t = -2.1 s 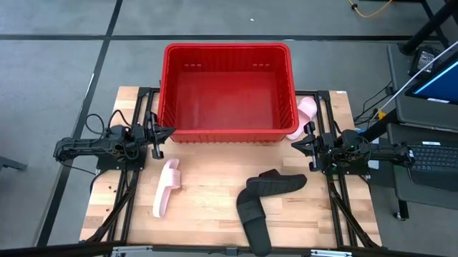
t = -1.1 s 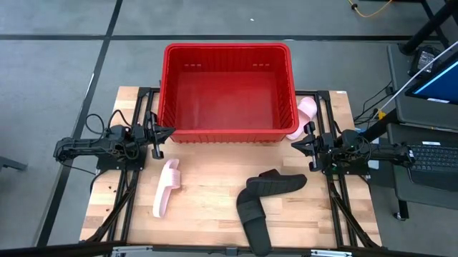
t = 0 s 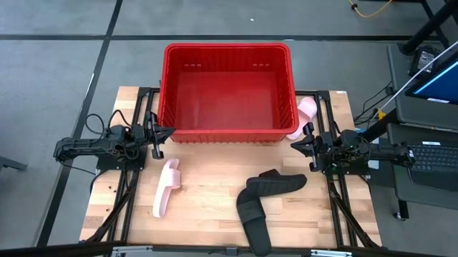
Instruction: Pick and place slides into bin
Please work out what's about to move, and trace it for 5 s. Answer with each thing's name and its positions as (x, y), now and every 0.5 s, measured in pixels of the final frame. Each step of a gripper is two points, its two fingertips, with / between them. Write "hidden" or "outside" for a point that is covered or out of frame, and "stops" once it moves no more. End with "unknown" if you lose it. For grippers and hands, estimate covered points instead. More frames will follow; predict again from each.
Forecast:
robot's left gripper: (175, 129)/(175, 129) (175, 129)/(175, 129) (175, 129)/(175, 129) (174, 130)/(174, 130) (175, 133)/(175, 133) (189, 149)/(189, 149) (192, 166)/(193, 166) (193, 185)/(193, 185) (180, 187)/(180, 187) (181, 184)/(181, 187) (182, 181)/(181, 189)
robot's right gripper: (291, 146)/(291, 145) (291, 146)/(291, 145) (291, 146)/(291, 145) (290, 144)/(290, 143) (290, 135)/(290, 135) (282, 147)/(282, 147) (282, 163)/(282, 163) (283, 170)/(283, 169) stops

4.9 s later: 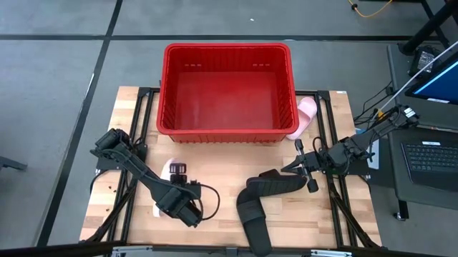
pink slide: (167, 187) (167, 187) (167, 187) (167, 187) (166, 186) (165, 186) (164, 186) (161, 186) (171, 190) (183, 188) (198, 185)
robot's left gripper: (182, 181)/(181, 189) (185, 183)/(182, 190) (182, 187)/(180, 194) (179, 185)/(176, 192) (178, 179)/(175, 185) (176, 181)/(172, 187) (176, 181)/(173, 187) (168, 180)/(168, 180) (174, 181)/(174, 181) (185, 175)/(185, 175) (200, 174)/(200, 174)

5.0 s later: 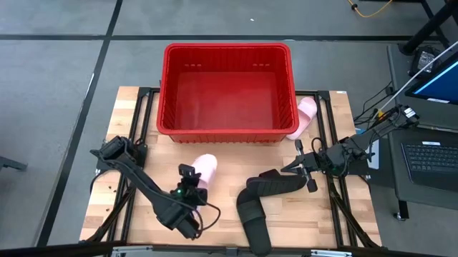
pink slide: (198, 185) (215, 176) (219, 139) (210, 106) (210, 106) (208, 98) (210, 101) (203, 88) (195, 84) (193, 86) (192, 87)
robot's left gripper: (200, 174)/(200, 174) (213, 166)/(213, 166) (217, 128)/(217, 128) (208, 95)/(208, 95) (209, 95)/(209, 96) (204, 84)/(204, 84) (208, 87)/(208, 87) (203, 76)/(203, 76) (195, 72)/(195, 72) stops
robot's right gripper: (281, 171)/(281, 171) (281, 171)/(281, 171) (282, 168)/(282, 167) (281, 154)/(281, 154) (279, 143)/(279, 142) (279, 136)/(279, 136) (278, 136)/(278, 136) (278, 136)/(278, 136) (278, 136)/(278, 135) (278, 134)/(278, 133) (278, 126)/(278, 125)

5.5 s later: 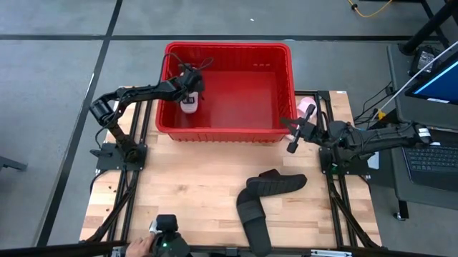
pink slide: (190, 89) (188, 93) (188, 96) (188, 96) (188, 98) (187, 99) stops
robot's left gripper: (190, 79)/(190, 79) (188, 85)/(188, 85) (188, 88)/(188, 88) (188, 90)/(188, 91) (188, 91)/(188, 96) (186, 92)/(186, 97) (188, 85)/(189, 91) (194, 82)/(196, 88) (198, 88)/(199, 93) (213, 105)/(213, 105) (216, 110)/(216, 110)
robot's right gripper: (279, 119)/(279, 118) (280, 112)/(281, 112) (281, 112)/(281, 111) (281, 112)/(281, 111) (280, 112)/(281, 111) (280, 112)/(281, 112) (280, 112)/(281, 112) (279, 116)/(279, 115) (280, 115)/(280, 115) (289, 110)/(289, 110) (315, 119)/(316, 118)

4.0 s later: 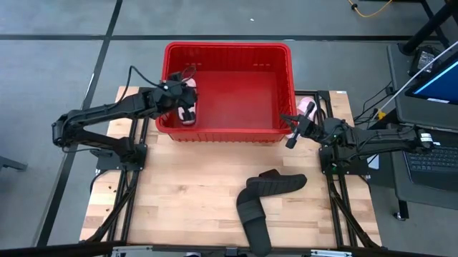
robot's left gripper: (198, 88)/(199, 93) (213, 105)/(213, 105) (216, 110)/(216, 110) stops
robot's right gripper: (280, 115)/(280, 115) (289, 110)/(289, 110) (315, 119)/(316, 118) (314, 127)/(314, 127) (305, 120)/(305, 120) (305, 119)/(306, 118) (303, 126)/(303, 126) (306, 122)/(306, 122) (307, 125)/(310, 124) (305, 123)/(310, 122) (307, 120)/(311, 119)

